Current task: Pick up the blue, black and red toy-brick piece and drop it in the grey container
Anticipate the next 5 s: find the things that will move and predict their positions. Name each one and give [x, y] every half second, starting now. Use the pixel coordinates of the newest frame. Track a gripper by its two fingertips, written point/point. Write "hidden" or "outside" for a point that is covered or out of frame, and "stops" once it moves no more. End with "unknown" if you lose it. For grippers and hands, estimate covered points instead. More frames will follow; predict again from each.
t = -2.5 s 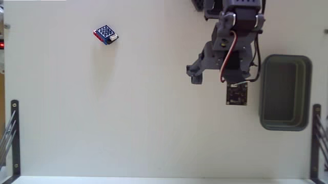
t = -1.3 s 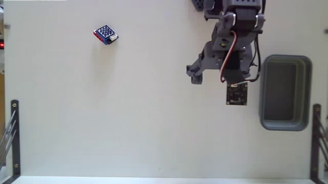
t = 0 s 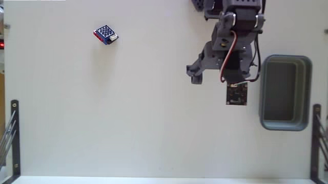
gripper: [222, 74]/[222, 33] [222, 74]/[222, 33] [222, 74]/[222, 33] [222, 74]/[222, 33] [222, 74]/[222, 33] [222, 74]/[222, 33] [222, 74]/[222, 33] [222, 74]/[222, 33] [207, 73]/[215, 33] [185, 66]/[205, 30] [167, 53]/[195, 25]

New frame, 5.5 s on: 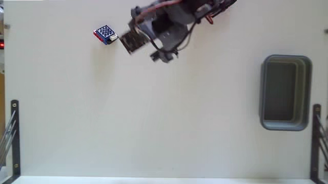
gripper: [152, 38]/[188, 19] [145, 26]/[184, 13] [144, 25]/[184, 13] [144, 24]/[184, 12] [144, 24]/[184, 12] [144, 24]/[184, 12] [144, 24]/[184, 12] [135, 29]/[176, 17] [126, 31]/[167, 20] [124, 28]/[166, 19] [123, 25]/[165, 17]

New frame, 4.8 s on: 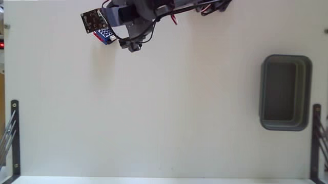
gripper: [123, 25]/[165, 17] [123, 25]/[165, 17] [121, 26]/[163, 18] [112, 30]/[154, 22] [109, 32]/[151, 23] [106, 33]/[149, 24] [104, 33]/[147, 25] [106, 34]/[147, 26] stops

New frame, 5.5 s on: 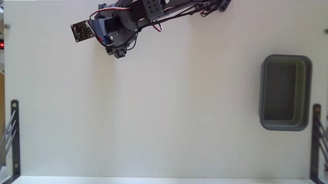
gripper: [109, 35]/[148, 28] [109, 35]/[147, 28] [109, 36]/[145, 28] [109, 36]/[144, 29] [109, 36]/[142, 30] [109, 36]/[139, 30] [108, 36]/[137, 31] [108, 37]/[135, 31] [108, 37]/[133, 32] [108, 37]/[131, 32] [108, 37]/[129, 33]

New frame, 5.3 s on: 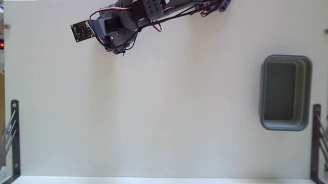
blue, black and red toy-brick piece: [107, 34] [107, 34] [107, 34] [107, 34] [106, 34] [104, 33] [100, 32] [98, 31] [100, 35] [114, 56] [126, 73]
gripper: [108, 37]/[128, 33] [108, 37]/[127, 33] [108, 37]/[127, 33] [109, 37]/[129, 33] [109, 36]/[129, 32] [105, 35]/[126, 30] [100, 34]/[122, 29] [97, 33]/[120, 28] [96, 32]/[119, 28] [102, 46]/[125, 39] [131, 84]/[148, 69]

